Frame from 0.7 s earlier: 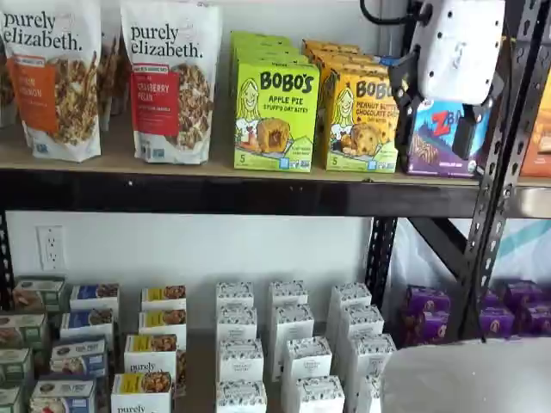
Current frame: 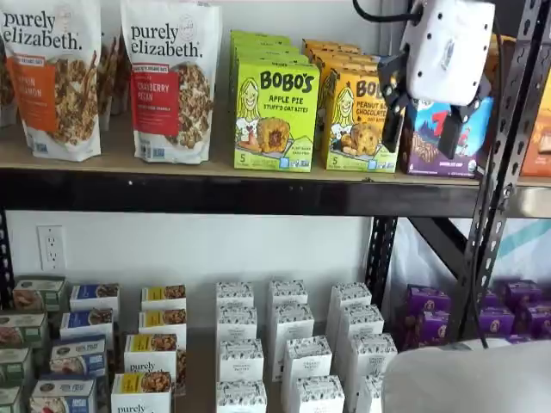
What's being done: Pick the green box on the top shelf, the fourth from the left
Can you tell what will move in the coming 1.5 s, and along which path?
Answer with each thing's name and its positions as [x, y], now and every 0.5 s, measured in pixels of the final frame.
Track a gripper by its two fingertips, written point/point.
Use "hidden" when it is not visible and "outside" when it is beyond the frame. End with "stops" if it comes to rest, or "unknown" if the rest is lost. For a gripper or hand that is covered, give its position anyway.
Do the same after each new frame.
white robot gripper with black fingers: [389, 151]/[448, 157] [365, 150]/[421, 154] [338, 141]/[393, 144] [323, 130]/[377, 132]

